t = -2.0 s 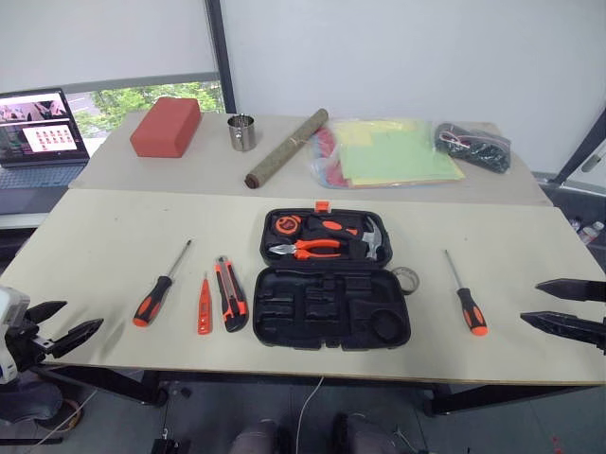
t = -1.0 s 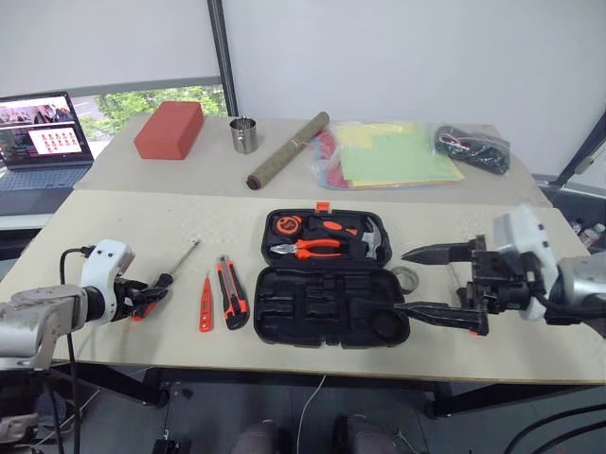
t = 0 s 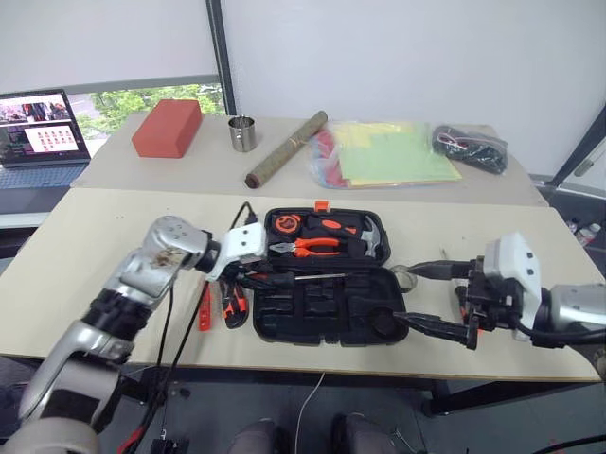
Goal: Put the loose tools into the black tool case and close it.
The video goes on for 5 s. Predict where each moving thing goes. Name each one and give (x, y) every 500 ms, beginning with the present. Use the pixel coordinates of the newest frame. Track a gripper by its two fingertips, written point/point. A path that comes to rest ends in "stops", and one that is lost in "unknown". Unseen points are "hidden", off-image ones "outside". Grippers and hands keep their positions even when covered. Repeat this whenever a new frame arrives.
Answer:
black and orange Phillips screwdriver: (288, 279) (311, 275) (312, 277) (315, 277) (313, 276) (310, 276) (307, 276) stops
black and orange flathead screwdriver: (466, 300) (472, 300) (475, 302) (475, 302) (472, 302) (468, 299) (464, 297) (420, 290) (363, 282) (347, 282) (345, 287)
left gripper: (281, 276)/(276, 288) (307, 272)/(300, 282) (312, 271)/(308, 281) (325, 272)/(320, 280) (305, 217)/(309, 240) (307, 236)/(307, 270) (309, 254)/(306, 299) (281, 259)/(282, 303) (247, 263)/(252, 307) (237, 259)/(243, 302) (242, 254)/(246, 297)
right gripper: (405, 270)/(392, 315) (410, 265)/(390, 306) (411, 265)/(391, 305) (414, 259)/(392, 299) (486, 278)/(447, 296) (477, 291)/(448, 301) (469, 304)/(450, 306) (429, 291)/(415, 298) (371, 277)/(365, 291) (353, 273)/(349, 290) (351, 261)/(348, 294)

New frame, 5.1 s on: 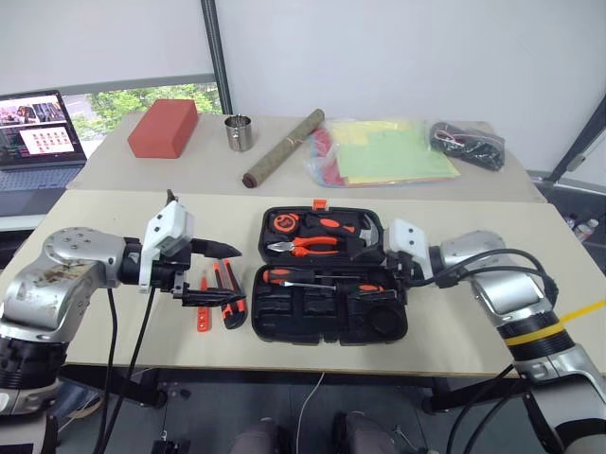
orange voltage tester pen: (205, 305) (203, 305) (202, 306) (202, 306) (202, 306) (227, 299) (253, 292) (275, 287) (283, 291) (292, 291) (295, 293)
left gripper: (242, 253)/(246, 296) (249, 249)/(254, 291) (227, 258)/(237, 295) (146, 297)/(172, 315) (206, 299)/(210, 304) (237, 291)/(238, 298) (268, 283)/(266, 291) (294, 278)/(290, 288) (302, 285)/(298, 295) (315, 277)/(312, 290) (324, 265)/(321, 284)
right gripper: (350, 258)/(347, 295) (337, 279)/(335, 285) (333, 273)/(330, 286) (330, 241)/(323, 284) (329, 252)/(323, 301) (341, 264)/(333, 314) (353, 277)/(343, 326) (362, 287)/(351, 335) (364, 282)/(349, 328) (365, 280)/(348, 324) (365, 280)/(347, 322)

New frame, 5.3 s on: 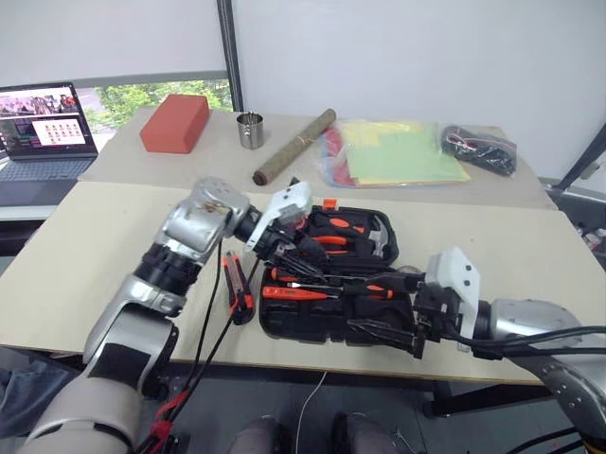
left gripper: (329, 258)/(327, 280) (295, 268)/(292, 289) (290, 279)/(286, 294) (291, 280)/(286, 300) (294, 276)/(288, 305) (309, 286)/(305, 296) (318, 282)/(315, 287) (312, 288)/(310, 294) (309, 287)/(306, 294) (213, 276)/(235, 292) (236, 270)/(245, 278)
right gripper: (365, 280)/(347, 322) (367, 278)/(349, 320) (367, 278)/(349, 320) (367, 278)/(349, 319) (366, 277)/(348, 318) (364, 279)/(346, 319) (363, 281)/(345, 321) (363, 281)/(345, 322) (361, 278)/(342, 319) (346, 272)/(335, 312) (337, 274)/(328, 316)

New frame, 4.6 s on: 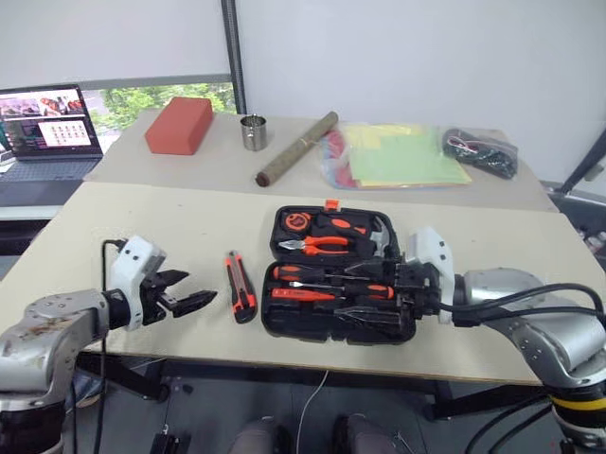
orange and black utility knife: (241, 288) (236, 290) (233, 289) (254, 270) (300, 303) (317, 316) (319, 318) stops
left gripper: (189, 273)/(217, 292) (248, 270)/(252, 274) (243, 270)/(247, 276) (269, 251)/(272, 268) (313, 288)/(309, 309) (330, 296)/(324, 317) (332, 285)/(325, 306) (325, 283)/(319, 298) (319, 291)/(314, 302) (314, 299)/(310, 306) (318, 299)/(314, 304)
right gripper: (343, 270)/(333, 311) (335, 275)/(327, 318) (341, 274)/(330, 315) (356, 291)/(343, 335) (369, 303)/(353, 347) (371, 300)/(353, 341) (371, 297)/(352, 337) (371, 296)/(352, 335) (372, 298)/(353, 338) stops

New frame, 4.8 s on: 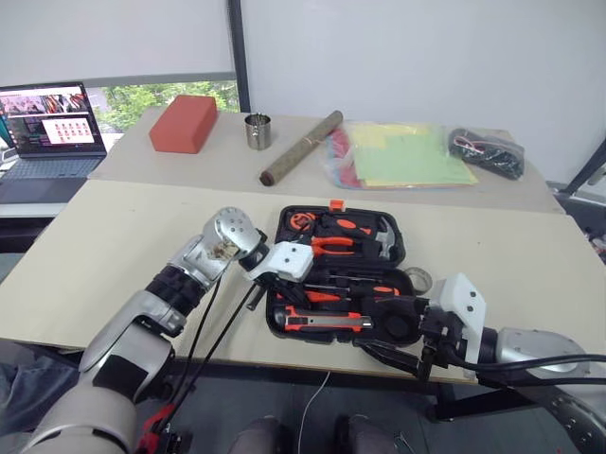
roll of black tape: (418, 280) (418, 280) (418, 280) (418, 280) (419, 281) (418, 280) (415, 278) (417, 286) (402, 304) (395, 319) (395, 321)
left gripper: (312, 303)/(308, 308) (328, 292)/(324, 298) (320, 306)/(316, 312) (321, 312)/(317, 317) (330, 283)/(317, 294) (323, 272)/(309, 296) (310, 268)/(298, 305) (303, 268)/(291, 314) (304, 275)/(289, 321) (296, 279)/(282, 318) (276, 284)/(269, 304)
right gripper: (374, 302)/(354, 341) (376, 301)/(356, 340) (376, 301)/(356, 340) (377, 301)/(358, 340) (394, 305)/(378, 344) (403, 299)/(393, 330) (409, 289)/(405, 312) (413, 293)/(411, 302) (398, 313)/(393, 321) (397, 322)/(393, 335) (406, 307)/(404, 316)

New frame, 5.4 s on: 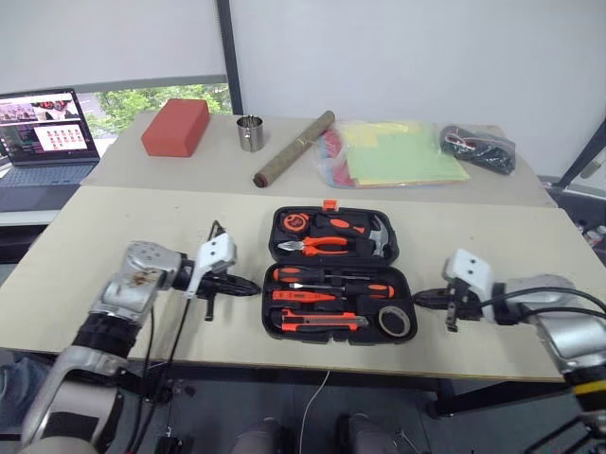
black and orange Phillips screwdriver: (314, 275) (313, 296) (311, 301) (309, 302) (308, 305) (314, 273) (316, 260) (319, 261) (322, 260) hidden hidden
black and orange flathead screwdriver: (352, 289) (353, 314) (353, 318) (352, 319) (351, 322) (354, 286) (353, 272) (356, 278) (360, 281) hidden hidden
orange voltage tester pen: (305, 296) (302, 319) (300, 325) (298, 327) (297, 329) (306, 294) (307, 277) (309, 277) (313, 275) hidden hidden
orange and black utility knife: (318, 322) (315, 348) (314, 354) (313, 356) (312, 358) (321, 319) (319, 299) (318, 299) (320, 299) hidden hidden
roll of black tape: (394, 322) (396, 352) (395, 358) (395, 358) (395, 359) (396, 317) (392, 301) (391, 309) (393, 312) hidden hidden
black tool case: (337, 278) (337, 299) (336, 305) (334, 306) (333, 307) (340, 262) (343, 246) (346, 265) (349, 282) (352, 288) (357, 288)
left gripper: (259, 288)/(258, 292) (257, 309)/(254, 315) (234, 273)/(245, 286) (250, 257)/(257, 267) (276, 250)/(274, 255) (275, 214)/(276, 219) (274, 204)/(278, 209) (224, 224)/(236, 234) (218, 228)/(232, 242) (287, 236)/(288, 245) (291, 270)/(287, 275)
right gripper: (414, 296)/(413, 301) (416, 322)/(416, 329) (437, 291)/(424, 303) (419, 270)/(409, 280) (389, 257)/(388, 263) (404, 220)/(403, 226) (416, 218)/(413, 223) (425, 278)/(414, 295) (413, 334)/(402, 355) (395, 327)/(391, 335) (403, 303)/(399, 309)

